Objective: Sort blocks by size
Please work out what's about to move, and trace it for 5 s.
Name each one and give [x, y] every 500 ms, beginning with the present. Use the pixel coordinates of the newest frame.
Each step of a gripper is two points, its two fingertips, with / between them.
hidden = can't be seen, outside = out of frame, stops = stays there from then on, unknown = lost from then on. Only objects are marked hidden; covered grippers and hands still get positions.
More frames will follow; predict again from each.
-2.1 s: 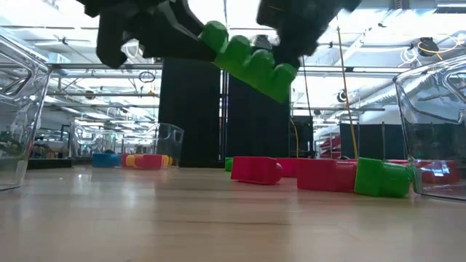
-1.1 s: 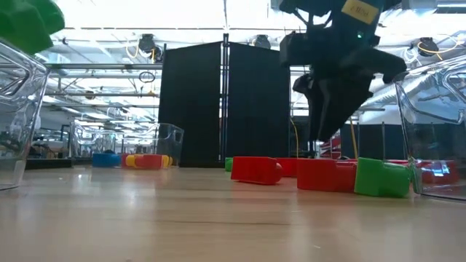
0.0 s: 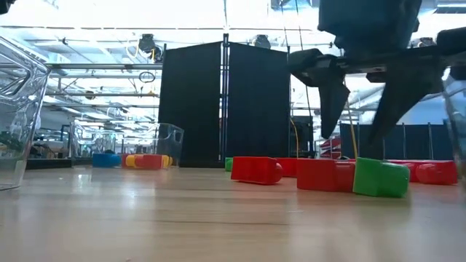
long green block: [381, 178] [381, 178] [380, 177] [365, 172] [347, 168] [302, 162] [235, 154] [221, 164] stops
red two-stud block: [256, 170] [256, 170] [256, 170] [253, 170] [250, 170] [249, 170] stops
red three-stud block: [331, 175] [331, 175] [328, 168] [315, 169] [307, 172] stops
clear plastic container: [459, 131] hidden [457, 146] [453, 143] [449, 134] [447, 128] [445, 124] stops
red studded block: [436, 172] [436, 172] [436, 172] [434, 172] [430, 172] [422, 172] [413, 171] stops
robot's left gripper: outside outside outside outside outside outside [149, 39]/[154, 14] [159, 57]/[169, 36] [157, 61]/[165, 40] [156, 64]/[163, 44] [142, 77]/[149, 63]
robot's right gripper: [366, 142]/[327, 136] [400, 151]/[353, 146] [404, 175]/[360, 167] [381, 174]/[354, 168] [352, 166]/[341, 164] [303, 124]/[296, 121] [241, 70]/[239, 67] [231, 90]/[230, 89] [231, 157]/[221, 147] [239, 180]/[228, 173] [235, 170]/[231, 168]

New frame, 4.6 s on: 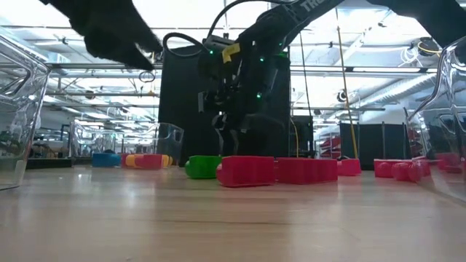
long green block: [221, 167] [224, 164] [223, 143] [212, 120] [198, 108] [192, 106] [191, 107] [181, 106] [150, 81] [98, 45] [58, 35]
robot's left gripper: [153, 68]/[160, 50] [142, 77]/[150, 63] [139, 83]/[144, 76] [154, 93]/[158, 98] [175, 81]/[179, 83] [180, 79]/[183, 82] [181, 81]/[182, 81] [171, 91]/[173, 92] [129, 59]/[127, 53] [103, 23]/[96, 9] outside
robot's right gripper: [238, 179]/[229, 174] [235, 168]/[231, 166] [231, 160]/[229, 159] [219, 126]/[219, 126] [202, 116]/[202, 116] [197, 112]/[197, 112] [198, 111]/[197, 111] [219, 58]/[216, 61] [256, 22]/[252, 29] [283, 75]/[277, 79] [310, 87]/[300, 91]

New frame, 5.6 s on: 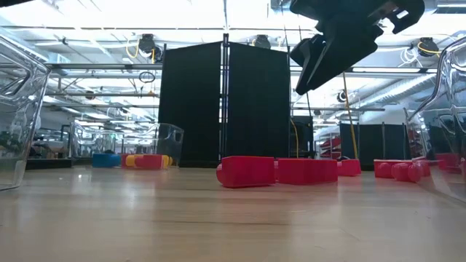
red three-stud block: [306, 171] [306, 171] [306, 171] [306, 171] [306, 171] [306, 171] [306, 171] [306, 171] [304, 170] [300, 170] [295, 161]
robot's left gripper: outside outside outside outside outside [59, 24]/outside [124, 53]/[111, 39] [164, 72]/[157, 66] [172, 80]/[168, 73] [183, 87]/[180, 80] [189, 95]/[186, 88]
robot's right gripper: [308, 86]/[300, 90] [285, 70]/[278, 77] [284, 73]/[276, 79] [283, 72]/[276, 79] [280, 75]/[272, 79] [301, 117]/[297, 115] [324, 129]/[316, 124] [323, 126]/[309, 122] [321, 173]/[301, 163] [315, 183]/[296, 172] [305, 175]/[295, 169]

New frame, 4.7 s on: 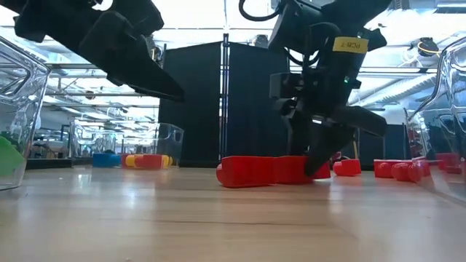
red two-stud block: [246, 171] [246, 171] [245, 171] [243, 172] [236, 172] [228, 172] [224, 172] stops
red three-stud block: [299, 170] [293, 155] [290, 160] [289, 170] [288, 172] stops
robot's left gripper: [185, 98]/[181, 92] [191, 91]/[188, 83] [194, 82]/[189, 75] [193, 83]/[189, 75] [197, 80]/[194, 72] [198, 80]/[195, 72] [199, 81]/[196, 74] [195, 89]/[194, 82] [193, 94]/[190, 92] [193, 98]/[191, 100] [193, 101]/[192, 104]
robot's right gripper: [312, 182]/[297, 174] [302, 162]/[293, 157] [289, 110]/[286, 109] [309, 154]/[293, 148] [315, 168]/[286, 160] [312, 188]/[283, 181] [288, 136]/[280, 137] [269, 120]/[279, 129] [266, 121]/[280, 130] [273, 160]/[301, 165] [262, 159]/[293, 168]

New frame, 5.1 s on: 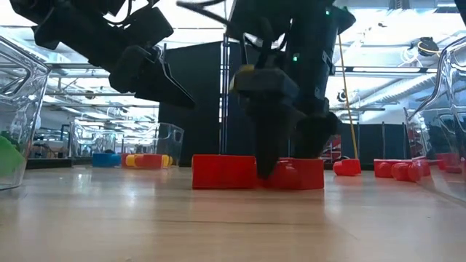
red three-stud block: [287, 174] [289, 173] [286, 170] [267, 109] [262, 79] [259, 80] [256, 81] [254, 82] [254, 81] [244, 74] [184, 70]
robot's left gripper: [193, 101]/[192, 104] [192, 102]/[191, 105] [192, 102]/[191, 105] [196, 99]/[193, 97] [215, 85]/[214, 63] [233, 90]/[233, 52] [239, 92]/[245, 57] [244, 89]/[249, 65] [245, 86]/[247, 71] [240, 71]/[242, 58] [184, 72]/[179, 61]
robot's right gripper: [264, 173]/[296, 178] [273, 185]/[298, 185] [277, 180]/[294, 179] [263, 114]/[276, 114] [261, 93]/[269, 81] [259, 95]/[265, 81] [258, 101]/[263, 85] [254, 98]/[259, 83] [255, 99]/[260, 83] [267, 60]/[275, 52] [296, 23]/[306, 29]

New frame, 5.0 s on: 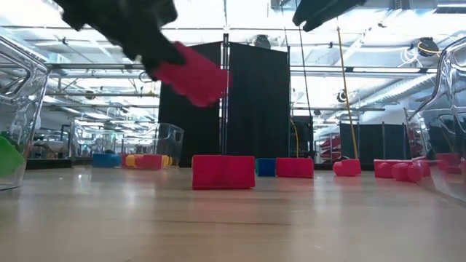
red three-stud block: [190, 74] [102, 22] [3, 1] hidden hidden hidden hidden hidden hidden hidden hidden
robot's left gripper: [189, 72]/[184, 62] [108, 29]/[94, 9] outside outside outside outside [18, 30]/outside [135, 56]/[128, 52] [152, 68]/[154, 67] [163, 66]/[169, 66] [171, 77]/[176, 77]
robot's right gripper: [295, 24]/[305, 30] [283, 37]/[299, 41] [286, 71]/[302, 71] [282, 70]/[299, 71] [275, 72]/[294, 74] [254, 90]/[265, 89] [249, 116]/[254, 116] [237, 141]/[238, 138] [247, 153]/[244, 151] [245, 162]/[242, 158] [246, 165]/[244, 163]

